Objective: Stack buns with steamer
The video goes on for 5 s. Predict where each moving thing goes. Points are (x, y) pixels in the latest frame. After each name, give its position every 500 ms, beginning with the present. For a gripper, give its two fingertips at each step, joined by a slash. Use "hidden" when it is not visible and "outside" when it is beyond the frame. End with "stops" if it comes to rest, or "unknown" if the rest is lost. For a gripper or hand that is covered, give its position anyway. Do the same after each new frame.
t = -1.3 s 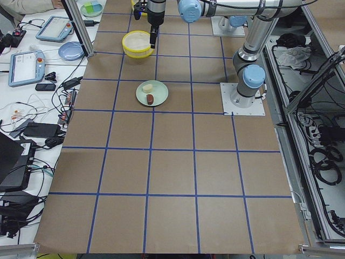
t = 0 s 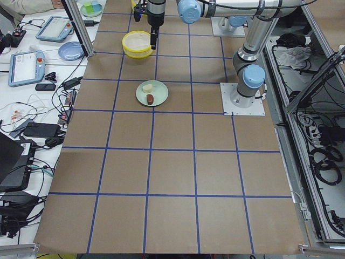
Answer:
pale yellow bun: (148, 88) (148, 88) (148, 88) (148, 88) (148, 88) (148, 88) (148, 88) (148, 88) (141, 75) (135, 63) (132, 56)
robot's left gripper: (153, 50)/(155, 38) (154, 55)/(156, 43) (154, 59)/(157, 47) (152, 67)/(155, 55) (149, 77)/(150, 65) (147, 87)/(147, 75) (149, 92)/(149, 81) (150, 92)/(150, 85) (147, 88)/(147, 86) (139, 72)/(138, 71) (134, 49)/(134, 48)

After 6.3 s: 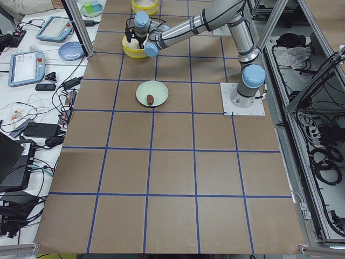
yellow steamer tier: (144, 5) (144, 5) (144, 5) (144, 4) (143, 2) (140, 8) (137, 23) (137, 29) (137, 33) stops
robot's left gripper: (141, 46)/(141, 45) (141, 49)/(139, 41) (140, 45)/(136, 33) (133, 52)/(130, 39) (135, 76)/(133, 65) (144, 94)/(144, 83) (146, 100)/(147, 89) (147, 102)/(147, 92) (147, 104)/(148, 93) stops
robot's right gripper: outside (145, 1)/outside (145, 1)/(145, 0) outside outside outside (141, 17)/(141, 16) (142, 27)/(142, 26) (142, 29)/(143, 28) stops

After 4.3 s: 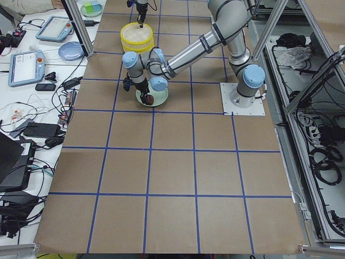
brown bun: (150, 99) (150, 99) (150, 99) (149, 99) (144, 88) (139, 74) (133, 56) (131, 44) (134, 38) stops
robot's left gripper: (148, 104)/(149, 93) (149, 104)/(149, 94) (150, 104)/(151, 95) (150, 101)/(150, 99) (144, 92)/(143, 89) (140, 78)/(140, 76) (134, 58)/(133, 56) (131, 42)/(130, 41) (136, 39)/(135, 38) (140, 38)/(138, 37) (142, 40)/(136, 35)
robot's right gripper: (143, 30)/(143, 29) (143, 30)/(143, 29) (143, 29)/(143, 29) (143, 29)/(144, 29) (143, 29)/(143, 28) (142, 29)/(144, 25) (150, 14)/(153, 8) outside outside outside outside

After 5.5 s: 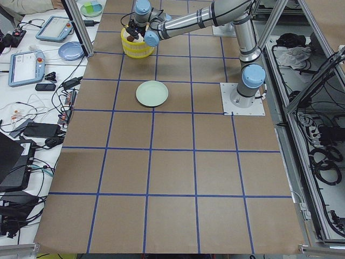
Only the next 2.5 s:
robot's left gripper: (144, 41)/(133, 32) (140, 42)/(131, 32) (141, 52)/(134, 40) (147, 58)/(144, 47) (157, 52)/(156, 42) (166, 45)/(165, 35)

